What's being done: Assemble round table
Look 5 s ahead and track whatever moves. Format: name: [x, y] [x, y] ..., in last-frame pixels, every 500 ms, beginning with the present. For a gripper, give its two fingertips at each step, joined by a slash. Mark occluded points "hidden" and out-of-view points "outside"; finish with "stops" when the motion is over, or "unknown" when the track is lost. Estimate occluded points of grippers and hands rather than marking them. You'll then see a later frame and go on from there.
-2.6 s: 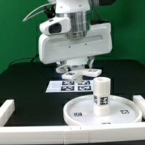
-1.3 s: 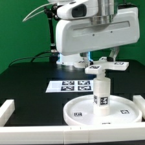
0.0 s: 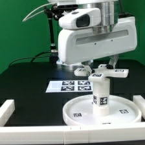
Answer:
gripper: [94, 76]/[109, 72] [94, 76]/[109, 72] [95, 76]/[110, 73] [94, 76]/[110, 73] [93, 75]/[112, 74] [95, 74]/[110, 76] [98, 73]/[108, 77] [96, 65]/[112, 68] [96, 62]/[114, 64] [96, 66]/[122, 64] [95, 68]/[122, 64]

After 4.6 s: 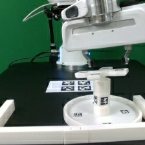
gripper: [96, 66]/[122, 64] [95, 69]/[121, 65] [89, 73]/[115, 69] [90, 73]/[116, 68] [90, 74]/[115, 68] [90, 74]/[113, 68] [89, 77]/[112, 70] [93, 77]/[109, 73] [93, 77]/[110, 73] [93, 76]/[111, 74] [94, 76]/[109, 75]

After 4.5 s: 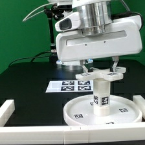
gripper: [93, 76]/[111, 74] [94, 76]/[109, 75] [97, 75]/[105, 77] [102, 74]/[102, 78] [104, 74]/[98, 78] [104, 67]/[98, 72] [105, 65]/[100, 70] [103, 67]/[117, 68] [97, 69]/[120, 66] [96, 69]/[124, 62] [97, 74]/[118, 65]

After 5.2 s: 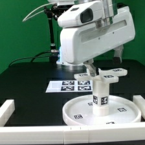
gripper: [98, 75]/[116, 65] [98, 76]/[109, 67] [94, 79]/[106, 69] [94, 81]/[106, 71] [95, 79]/[105, 73] [94, 79]/[110, 74] [93, 78]/[111, 74] [95, 76]/[110, 76] [96, 76]/[108, 76] [101, 75]/[104, 77] [105, 74]/[100, 78]

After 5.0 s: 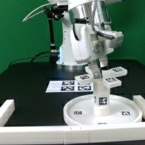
gripper: [105, 74]/[100, 78] [107, 65]/[100, 69] [105, 64]/[105, 66] [99, 64]/[118, 63] [94, 66]/[119, 62] [94, 66]/[120, 60] [96, 70]/[115, 62] [98, 72]/[110, 64] [96, 78]/[108, 69] [95, 81]/[106, 72] [93, 81]/[104, 73]

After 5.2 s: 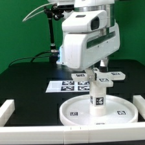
white cross-shaped table base: [98, 77] [98, 77] [99, 77] [100, 77] [102, 77] stops
white cylindrical table leg: [98, 97] [98, 97] [99, 97] [100, 97] [102, 97] stops
white round tabletop: [99, 113] [99, 113] [100, 113] [101, 113] [103, 113] stops
gripper: [94, 80]/[103, 74] [91, 79]/[106, 75] [90, 79]/[108, 75] [91, 78]/[108, 77] [95, 76]/[109, 77] [97, 76]/[107, 78] [102, 76]/[104, 78] [105, 75]/[101, 78] [109, 62]/[104, 67] [106, 62]/[110, 65] [103, 63]/[120, 64]

